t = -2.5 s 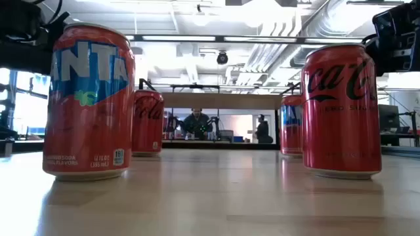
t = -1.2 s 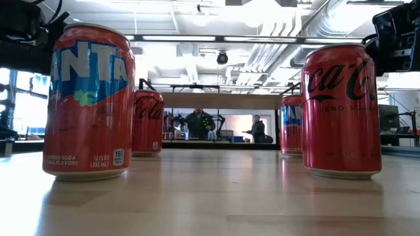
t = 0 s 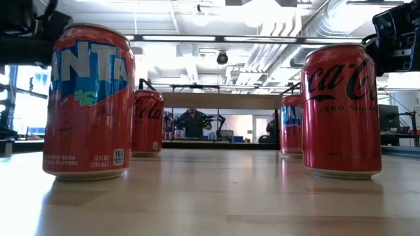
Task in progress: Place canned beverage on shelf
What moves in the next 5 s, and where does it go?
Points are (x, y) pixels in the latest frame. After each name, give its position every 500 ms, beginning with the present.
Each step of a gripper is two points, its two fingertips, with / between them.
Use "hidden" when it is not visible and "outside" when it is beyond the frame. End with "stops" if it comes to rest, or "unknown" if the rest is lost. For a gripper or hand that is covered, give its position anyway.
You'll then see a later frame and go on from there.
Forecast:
robot's left gripper: (118, 55)/(118, 55) (122, 37)/(122, 37) (139, 42)/(139, 42) (152, 51)/(151, 45) (153, 63)/(154, 54) (149, 64)/(151, 54) (156, 46)/(156, 41) (155, 46)/(155, 42) (148, 70)/(148, 59) (151, 96)/(152, 92) (144, 108)/(145, 104)

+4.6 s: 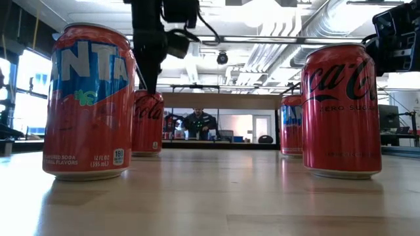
red Coca-Cola can: (147, 123) (146, 123) (161, 94) (186, 66) (199, 70) (195, 70) (191, 69) (188, 68) stops
robot's left gripper: (151, 100)/(152, 95) (143, 108)/(144, 104) (159, 76)/(162, 69) (189, 54)/(197, 45) (194, 67)/(201, 61) (181, 59)/(189, 52) (180, 61)/(188, 53) (180, 62)/(188, 53) (181, 65)/(190, 57) (181, 69)/(190, 59) (182, 58)/(190, 50)

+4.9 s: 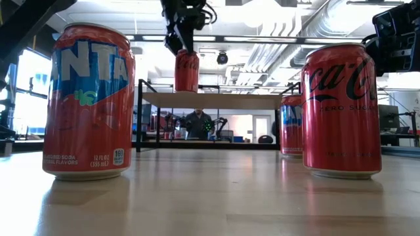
red Coca-Cola can: (186, 71) (186, 71) (186, 71) (186, 71) (196, 71) (212, 70) (216, 70) (216, 70) (216, 70) (227, 73) (232, 74)
robot's left gripper: (183, 62)/(191, 53) (186, 34)/(192, 26) (177, 35)/(181, 27) (159, 49)/(163, 46) (180, 70)/(180, 70) (204, 71)/(204, 71) (196, 63)/(196, 63) (201, 68)/(201, 68) (202, 67)/(202, 67) (204, 66)/(204, 66) (222, 66)/(222, 66)
robot's right gripper: (328, 60)/(328, 60) (328, 60)/(328, 60) (328, 60)/(328, 60) (328, 41)/(328, 41) (323, 39)/(323, 39) (314, 56)/(314, 56) (298, 45)/(299, 48) (231, 46)/(231, 46) (199, 61)/(199, 61) (235, 62)/(235, 62) (248, 47)/(248, 47)

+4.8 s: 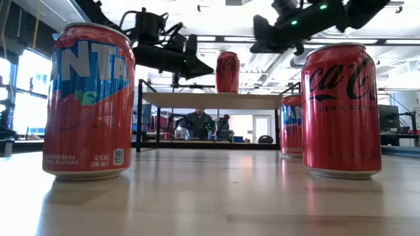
red Coca-Cola can: (227, 73) (239, 74) (243, 74) (243, 74) (251, 77) (259, 79) (263, 80) (267, 81) stops
robot's left gripper: (215, 69)/(215, 69) (230, 71)/(230, 71) (230, 73)/(230, 73) (207, 62)/(207, 62) (198, 73)/(198, 73) (197, 73)/(197, 73) (197, 73)/(197, 73) (198, 73)/(198, 73) (200, 56)/(200, 56) (196, 54)/(196, 54) (196, 55)/(196, 55)
robot's right gripper: (252, 50)/(252, 50) (240, 58)/(240, 58) (235, 61)/(235, 61) (222, 65)/(222, 65) (235, 81)/(235, 81) (245, 83)/(245, 83) (253, 81)/(253, 81) (253, 61)/(253, 61) (309, 56)/(309, 56) (316, 87)/(321, 86) (317, 96)/(326, 96)

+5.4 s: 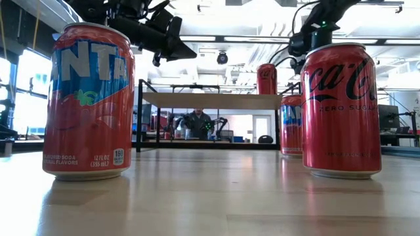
robot's right gripper: (315, 102)/(324, 102) (314, 97)/(323, 97) (314, 99)/(322, 100) (315, 103)/(322, 103) (319, 98)/(327, 98) (326, 96)/(327, 96) (322, 97)/(328, 96) (314, 100)/(322, 101) stops

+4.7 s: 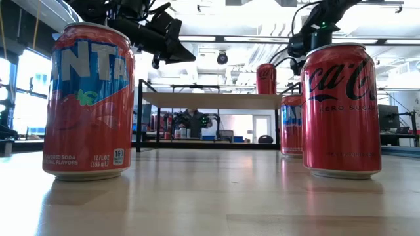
red Coca-Cola can: (266, 81) (266, 81) (266, 81) (266, 81) (262, 80) (258, 79) stops
slim white can: hidden hidden hidden hidden (311, 54) (303, 44) (281, 48) (261, 60) (257, 64) (255, 62) (253, 63)
wooden shelf with black metal frame: (218, 115) (218, 115) (218, 115) (218, 115) (212, 115) (206, 115) stops
robot's left gripper: (196, 59)/(196, 59) (196, 59)/(196, 59) (196, 59)/(196, 59) (196, 58)/(196, 58) (195, 50)/(195, 50) (194, 47)/(194, 47) (197, 42)/(197, 42) (199, 39)/(199, 39) stops
robot's right gripper: (314, 101)/(322, 102) (314, 99)/(321, 98) (318, 106)/(324, 106) (325, 105)/(330, 105) (312, 51)/(320, 57) (315, 14)/(322, 27) (278, 34)/(286, 42) (264, 34)/(272, 40) (258, 45)/(267, 49) (253, 39)/(261, 43) (253, 42)/(263, 48)

